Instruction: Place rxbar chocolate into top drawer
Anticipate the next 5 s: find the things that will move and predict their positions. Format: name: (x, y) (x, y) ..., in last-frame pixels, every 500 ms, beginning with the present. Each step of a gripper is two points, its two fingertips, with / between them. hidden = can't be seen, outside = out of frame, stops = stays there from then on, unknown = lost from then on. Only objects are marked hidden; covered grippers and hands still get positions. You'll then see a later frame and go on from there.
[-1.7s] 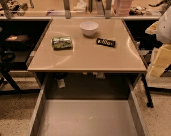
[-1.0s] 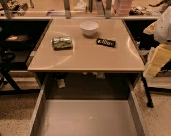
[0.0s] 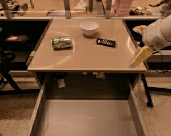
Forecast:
robot gripper: (130, 67)/(133, 29) (129, 63)/(132, 28) (127, 61)/(131, 27) (123, 55)/(129, 25) (119, 51)/(126, 25) (116, 49)/(123, 26) (112, 48)/(120, 27) (108, 49)/(116, 28) (107, 49)/(114, 32) (106, 49)/(111, 35) (105, 48)/(109, 38)

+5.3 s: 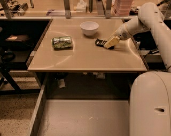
black chocolate RXBAR: (105, 44) (105, 44) (105, 44) (109, 47) (114, 52) (116, 60) (118, 68) (117, 83) (111, 95) (105, 101) (105, 101)
robot gripper: (105, 47)/(108, 40) (105, 47)/(108, 40) (105, 48)/(108, 40) (109, 51)/(112, 42) (114, 56)/(116, 45) (116, 65)/(118, 53) (118, 74)/(120, 61) (117, 89)/(117, 77) (112, 101)/(110, 89) (106, 108)/(105, 96) (105, 108)/(104, 97)

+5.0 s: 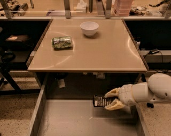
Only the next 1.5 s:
black chocolate RXBAR: (105, 101) (100, 105) stops
robot gripper: (105, 108)/(104, 97) (100, 110)/(101, 100) stops

